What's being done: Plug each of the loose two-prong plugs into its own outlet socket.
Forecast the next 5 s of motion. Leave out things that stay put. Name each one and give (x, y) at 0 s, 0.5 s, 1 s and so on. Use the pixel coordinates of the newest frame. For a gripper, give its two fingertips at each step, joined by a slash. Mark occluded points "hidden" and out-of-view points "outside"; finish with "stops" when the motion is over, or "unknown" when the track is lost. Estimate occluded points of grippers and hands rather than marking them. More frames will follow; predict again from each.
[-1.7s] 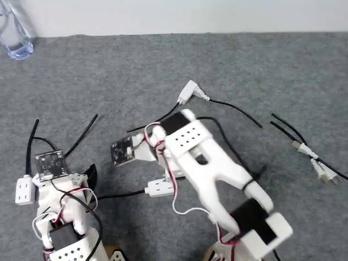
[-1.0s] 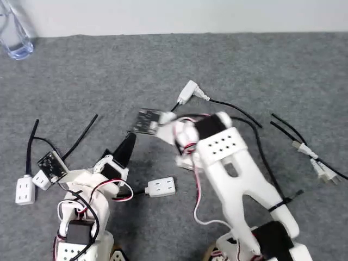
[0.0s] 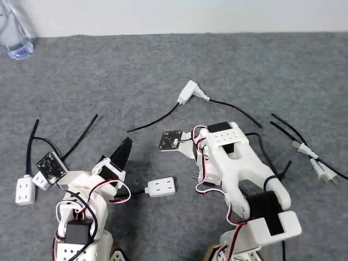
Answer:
left gripper: (131, 139)/(127, 138) (131, 139)/(127, 138) (131, 139)/(127, 138) (139, 141)/(135, 140) (151, 144)/(148, 143) (164, 148)/(160, 147) (172, 152)/(168, 150) (171, 152)/(167, 151) (169, 150)/(166, 149) (166, 146)/(162, 145) (162, 142)/(159, 141)
right gripper: (209, 179)/(210, 171) (204, 179)/(207, 171) (205, 179)/(207, 170) (204, 176)/(207, 167) (200, 172)/(203, 163) (196, 168)/(200, 159) (191, 161)/(194, 153) (184, 162)/(188, 153) (187, 160)/(191, 152) (190, 158)/(194, 149) (192, 155)/(197, 146)

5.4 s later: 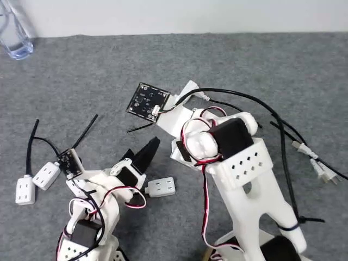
white two-prong plug with black cord: hidden hidden hidden (228, 172) hidden hidden hidden (225, 180) (224, 170) stops
left gripper: (159, 139)/(156, 138) (155, 138)/(151, 136) (151, 136)/(147, 135) (147, 135)/(143, 134) stops
right gripper: (195, 153)/(200, 144) (212, 162)/(218, 149) (230, 171)/(236, 155) (247, 179)/(254, 161) (237, 181)/(241, 163) (230, 181)/(232, 164) (230, 182)/(231, 170) (229, 184)/(229, 175) (226, 173)/(227, 164) (225, 165)/(226, 155) (223, 167)/(227, 155)

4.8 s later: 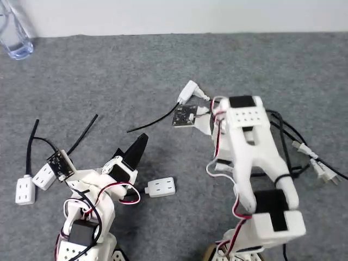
right gripper: (224, 163)/(227, 152) (222, 175)/(226, 160) (223, 175)/(226, 161) (223, 171)/(226, 161) (224, 171)/(226, 162) (224, 174)/(227, 166) (224, 173)/(226, 165) (223, 170)/(225, 162) (224, 170)/(225, 162) (223, 173)/(224, 162) (221, 176)/(223, 162)

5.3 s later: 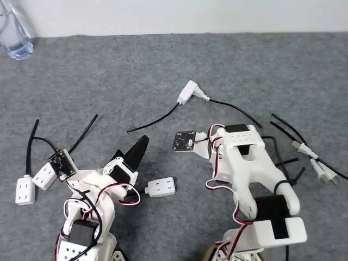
white two-prong plug with black cord: (221, 167) hidden hidden hidden hidden hidden hidden hidden hidden hidden (176, 178)
left gripper: (148, 137)/(144, 135) (148, 137)/(144, 135) (148, 137)/(144, 135) (148, 137)/(144, 135) (171, 146)/(166, 144) (173, 151)/(170, 148) (174, 150)/(170, 147) (172, 147)/(168, 145) (153, 142)/(149, 140) (111, 142)/(108, 141) (91, 151)/(87, 149)
right gripper: (220, 176)/(221, 162) (219, 176)/(220, 163) (219, 172)/(220, 163) (219, 170)/(220, 161) (206, 161)/(207, 152) (191, 162)/(194, 153) (192, 160)/(195, 152) (193, 159)/(196, 151) (191, 163)/(194, 155) (182, 177)/(185, 170) (175, 183)/(179, 175)

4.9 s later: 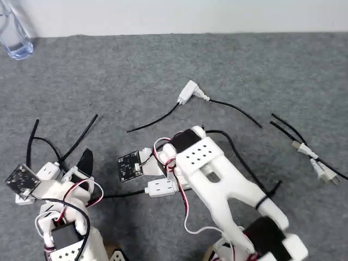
white two-prong plug with black cord: (177, 178) (172, 176) (169, 177) (169, 177) (169, 178) (168, 178) (166, 179) (166, 178) hidden hidden hidden
left gripper: (91, 151)/(87, 149) (91, 151)/(87, 149) (91, 151)/(87, 149) (91, 151)/(87, 149) (91, 151)/(87, 149) (91, 151)/(87, 149) (91, 151)/(87, 149) (89, 151)/(85, 149) (80, 151)/(76, 150) (73, 150)/(69, 149) (71, 150)/(66, 148)
right gripper: (176, 183)/(179, 175) (172, 181)/(176, 173) (169, 181)/(172, 173) (169, 182)/(172, 174) (169, 182)/(172, 175) (167, 183)/(171, 175) (166, 184)/(170, 176) (165, 185)/(169, 175) (163, 191)/(168, 177) (162, 195)/(166, 178) (162, 192)/(164, 176)

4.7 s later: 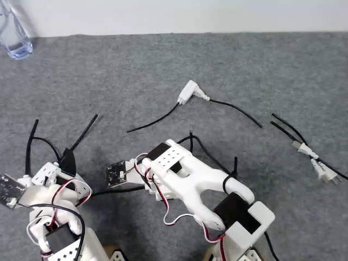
white outlet socket with black cord: (160, 187) (158, 182) (173, 141) (188, 112) (194, 101) (198, 101) stops
left gripper: (71, 150)/(66, 148) (71, 150)/(66, 148) (71, 150)/(66, 148) (71, 150)/(66, 148) (71, 150)/(66, 148) (71, 150)/(66, 148) (73, 149)/(69, 148) (82, 149)/(78, 147) (81, 157)/(78, 156) (73, 158)/(70, 157) (53, 148)/(50, 147)
right gripper: (162, 195)/(165, 179) (162, 189)/(164, 174) (178, 149)/(180, 134) (192, 120)/(196, 106) (198, 109)/(208, 85) (204, 107)/(221, 70) (212, 109)/(228, 67) (217, 123)/(229, 98) (218, 155)/(230, 140) (219, 174)/(231, 166) (219, 176)/(230, 169)

